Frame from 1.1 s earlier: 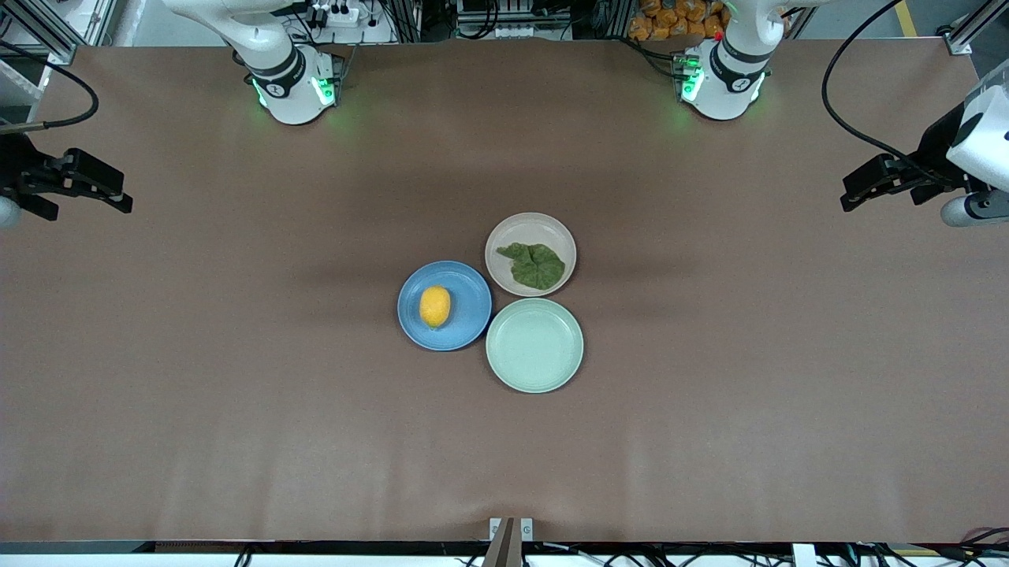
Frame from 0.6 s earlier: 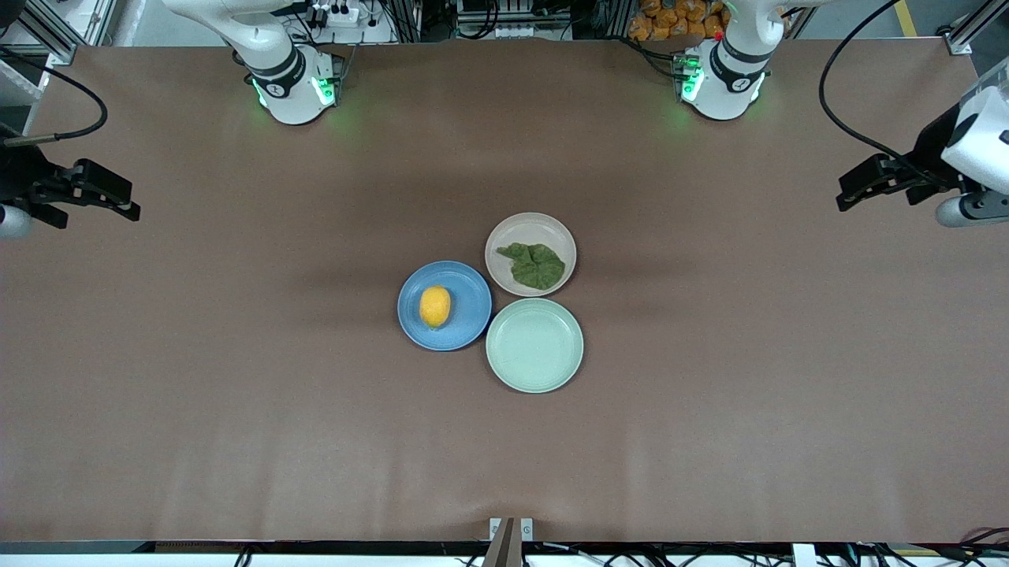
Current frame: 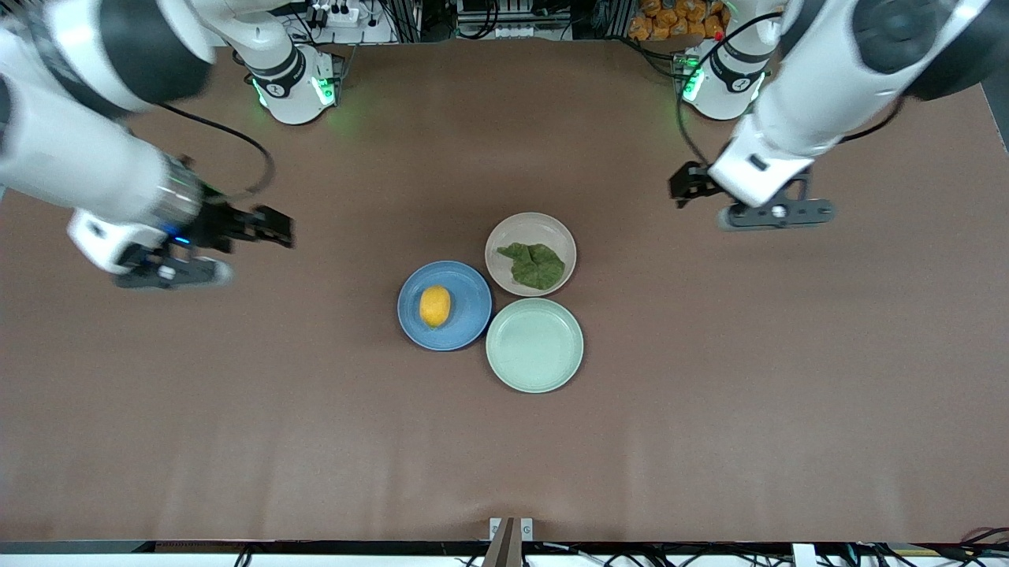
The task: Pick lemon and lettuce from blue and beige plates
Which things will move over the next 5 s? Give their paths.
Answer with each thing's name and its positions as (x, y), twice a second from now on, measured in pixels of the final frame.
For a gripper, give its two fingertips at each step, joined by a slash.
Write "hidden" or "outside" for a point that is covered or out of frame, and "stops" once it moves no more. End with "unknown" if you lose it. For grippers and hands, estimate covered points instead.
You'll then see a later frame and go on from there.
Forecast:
yellow lemon: (435, 307) (435, 307) (435, 307) (435, 307) (425, 306) (412, 304) (314, 311) (279, 319) stops
green lettuce leaf: (533, 265) (533, 265) (533, 265) (533, 265) (533, 265) (533, 265) (533, 265) (536, 269) (616, 293) (690, 317) (761, 340)
robot's left gripper: (682, 204)/(740, 201) (582, 221)/(631, 213) (530, 241)/(573, 231) (510, 252)/(549, 243) (506, 265)/(545, 258) (509, 266)/(544, 259) (520, 267)/(533, 265) (534, 272)/(535, 271) (598, 286)/(599, 286) (734, 327)/(735, 327) (774, 345)/(775, 345)
robot's right gripper: (227, 245)/(284, 239) (366, 292)/(414, 295) (399, 302)/(442, 306) (415, 302)/(456, 305) (420, 302)/(449, 303) (407, 299)/(434, 300) (290, 309)/(321, 307) (259, 319)/(286, 316) (253, 314)/(287, 311) (169, 296)/(222, 294) (93, 239)/(160, 237)

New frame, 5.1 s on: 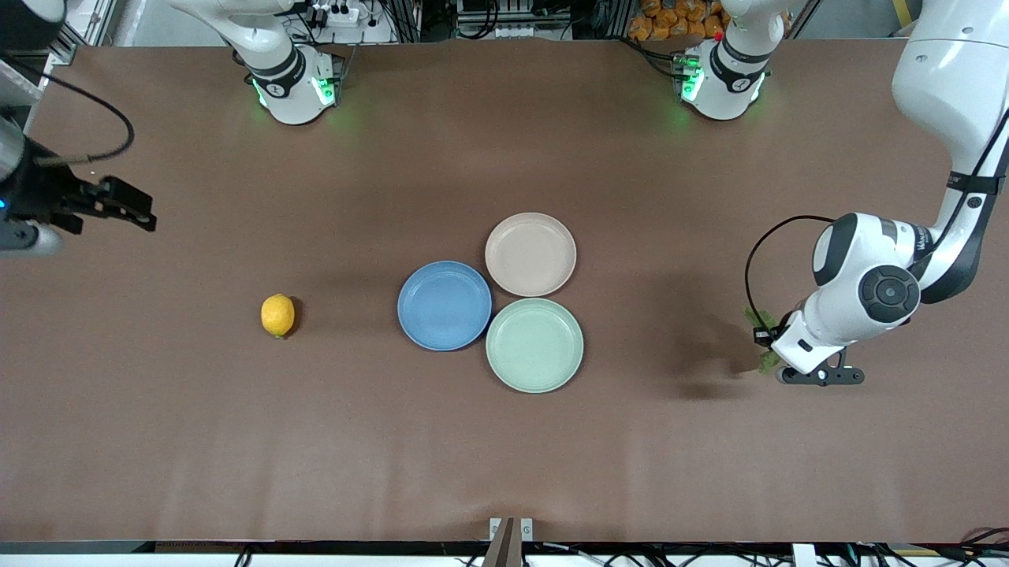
green lettuce leaf: (771, 343) (738, 348) stops
robot's left gripper: (772, 345)/(774, 345) (753, 356)/(786, 356) (789, 339)/(846, 336) (819, 294)/(883, 285) (854, 261)/(921, 251) (860, 241)/(927, 232) (877, 230)/(944, 223) (872, 221)/(939, 215) (870, 210)/(938, 205) (867, 210)/(935, 206) (861, 216)/(928, 212)

